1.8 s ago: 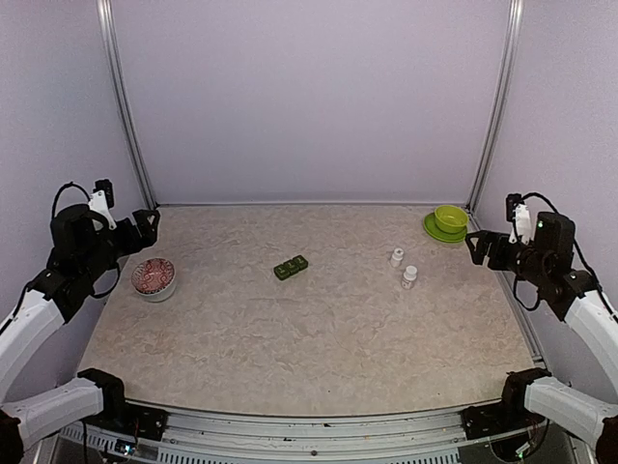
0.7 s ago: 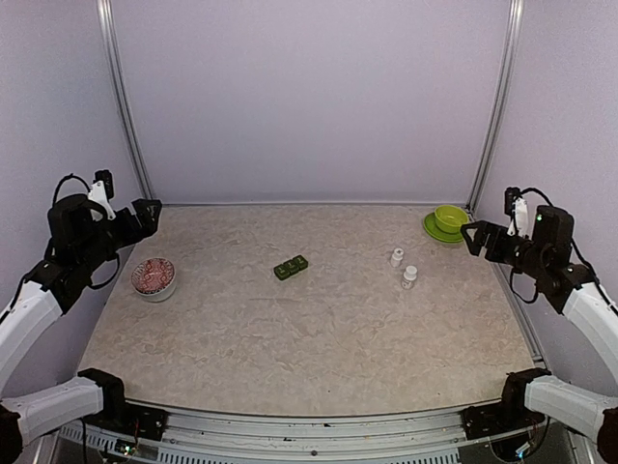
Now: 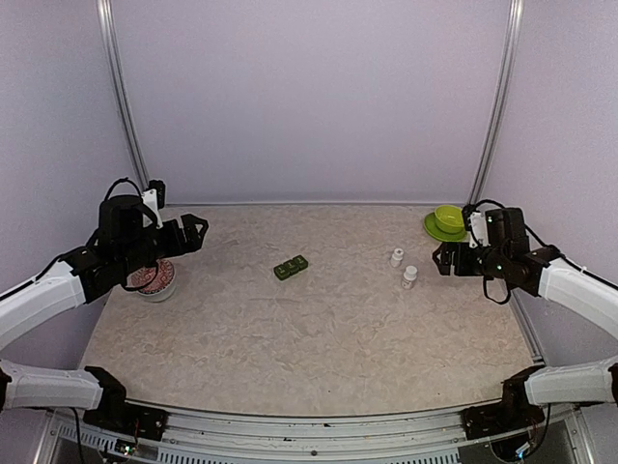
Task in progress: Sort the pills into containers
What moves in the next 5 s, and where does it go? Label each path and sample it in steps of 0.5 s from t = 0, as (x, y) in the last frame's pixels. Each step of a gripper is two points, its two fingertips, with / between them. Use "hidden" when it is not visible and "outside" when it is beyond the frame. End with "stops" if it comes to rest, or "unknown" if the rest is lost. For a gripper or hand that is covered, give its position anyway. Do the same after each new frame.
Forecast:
green pill organizer: (291, 267) (291, 267) (291, 267) (291, 267) (291, 267) (291, 267) (292, 268) (310, 277) (332, 294) (342, 308) (343, 309)
robot's left gripper: (173, 231)/(206, 223) (182, 251)/(216, 243) (220, 257)/(253, 261) (265, 255)/(290, 272) (281, 258)/(299, 276) (283, 269)/(295, 282) (283, 269)/(292, 278) (297, 280)/(305, 290) (327, 294)/(333, 309) (333, 305)/(338, 321) (337, 308)/(341, 325)
robot's right gripper: (433, 256)/(466, 256) (420, 266)/(453, 262) (413, 272)/(445, 267) (412, 277)/(444, 272) (412, 279)/(444, 274) (411, 280)/(442, 275) (407, 281)/(438, 277) (390, 272)/(413, 272) (370, 280)/(385, 285) (354, 294)/(364, 301) (342, 309)/(349, 316)

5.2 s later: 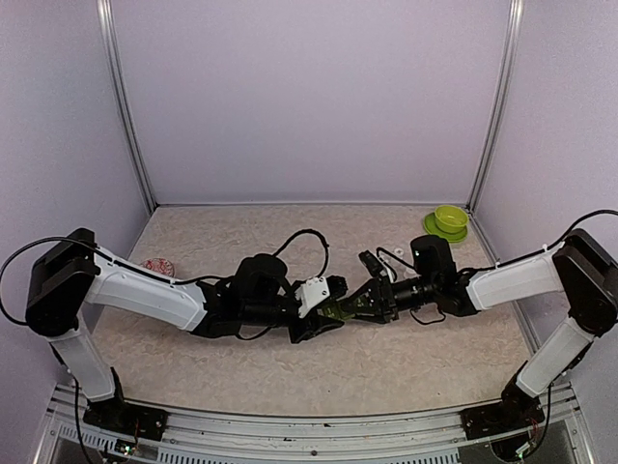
robot's left gripper: (337, 306)/(341, 323) (335, 306)/(340, 323) (326, 297)/(336, 332) (322, 297)/(332, 328) (325, 299)/(332, 324) (329, 304)/(334, 321) (327, 295)/(338, 330) (323, 281)/(339, 320) (315, 274)/(334, 311) (304, 264)/(327, 298) (302, 263)/(325, 294)

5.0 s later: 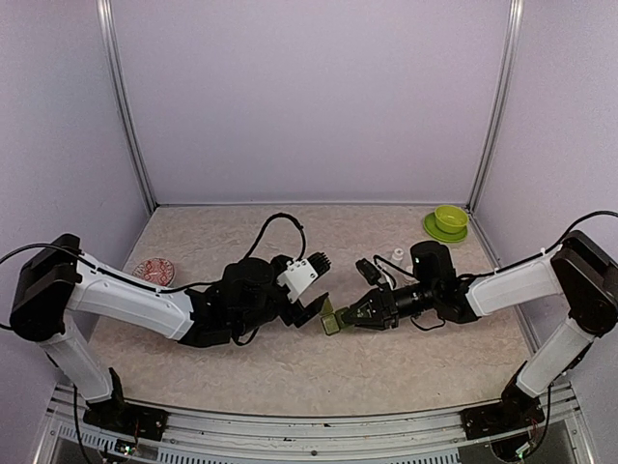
green pill organizer: (345, 317) (345, 316) (344, 313) (333, 312) (319, 310) (313, 308) (316, 307) (317, 306) (316, 307) (311, 304) (306, 300)
robot's left gripper: (302, 263)/(326, 294) (308, 271)/(329, 304) (305, 268)/(325, 300) (265, 241)/(299, 265) (245, 243)/(282, 264) (240, 251)/(277, 270) (240, 252)/(277, 270) (240, 254)/(278, 273) stops
robot's right gripper: (343, 320)/(344, 322) (343, 318)/(344, 321) (342, 316)/(342, 318) (330, 313)/(332, 316) (313, 308)/(317, 310) (311, 306)/(318, 309) (317, 293)/(332, 297) (333, 299)/(353, 297) (318, 324)/(339, 319) (300, 304)/(321, 300) (287, 292)/(304, 290)

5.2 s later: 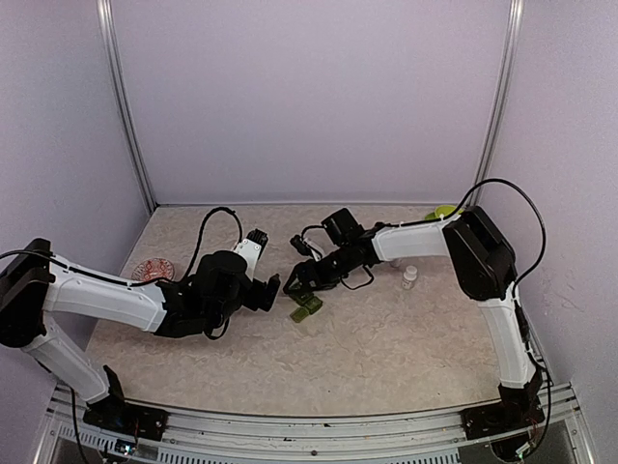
small white pill bottle: (397, 257) (397, 257) hidden (397, 257) (397, 257) (397, 257) hidden hidden hidden hidden (351, 271)
robot's right gripper: (285, 291)/(302, 289) (306, 272)/(330, 263) (362, 265)/(391, 253) (395, 267)/(427, 262) (397, 275)/(424, 273) (390, 267)/(416, 265) (385, 261)/(408, 260) (383, 257)/(404, 255) (390, 260)/(398, 259) (386, 261)/(392, 259) (362, 276)/(368, 274)

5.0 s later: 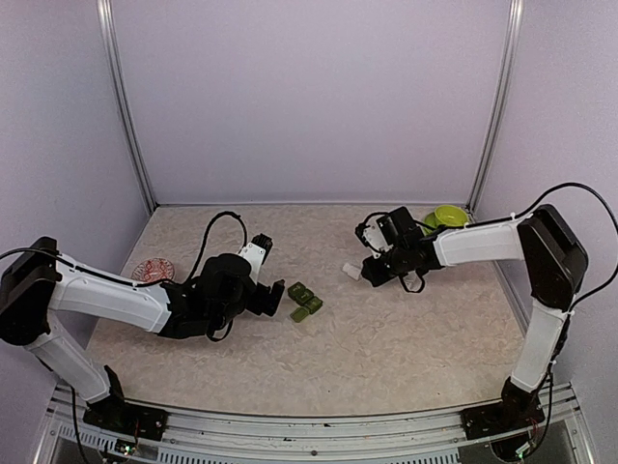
small white pill bottle: (351, 271) (344, 272) (343, 270) (342, 271) (339, 273) (339, 273) (339, 273) (339, 275) (341, 275) (344, 267) (348, 290)
robot's left gripper: (245, 264)/(282, 282) (248, 261)/(286, 280) (245, 263)/(283, 282) (241, 265)/(279, 284) (241, 265)/(279, 284) (241, 265)/(279, 284) (241, 266)/(279, 284) (242, 266)/(279, 284) (242, 266)/(280, 284) (270, 272)/(302, 303) (293, 283)/(313, 331)
robot's right gripper: (363, 274)/(369, 272) (357, 287)/(367, 280) (335, 277)/(345, 262) (346, 281)/(353, 269) (343, 282)/(349, 271) (341, 282)/(347, 273) (339, 281)/(347, 272) (338, 279)/(344, 273) (340, 283)/(344, 279) (344, 276)/(347, 272) (349, 300)/(349, 294)

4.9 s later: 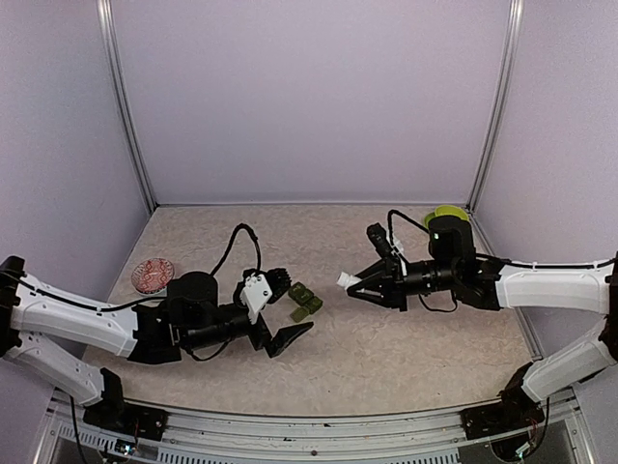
small white pill bottle: (350, 282) (345, 316) (339, 327) (341, 331) (341, 324) (341, 310) (341, 291) (327, 289) (326, 284) (334, 278) (337, 275)
robot's left gripper: (288, 280)/(312, 324) (313, 287)/(322, 335) (331, 318)/(332, 346) (331, 323)/(332, 338) (331, 323)/(332, 334) (331, 297)/(337, 317) (317, 266)/(322, 306) (335, 274)/(327, 307) (335, 267)/(327, 298) (333, 265)/(327, 293) (328, 262)/(322, 289)
robot's right gripper: (349, 292)/(349, 286) (349, 324)/(345, 318) (344, 337)/(340, 332) (345, 339)/(340, 334) (344, 337)/(341, 331) (341, 318)/(341, 311) (342, 307)/(343, 300) (324, 304)/(324, 297) (323, 295)/(325, 289) (331, 285)/(334, 279) (328, 292)/(330, 286)

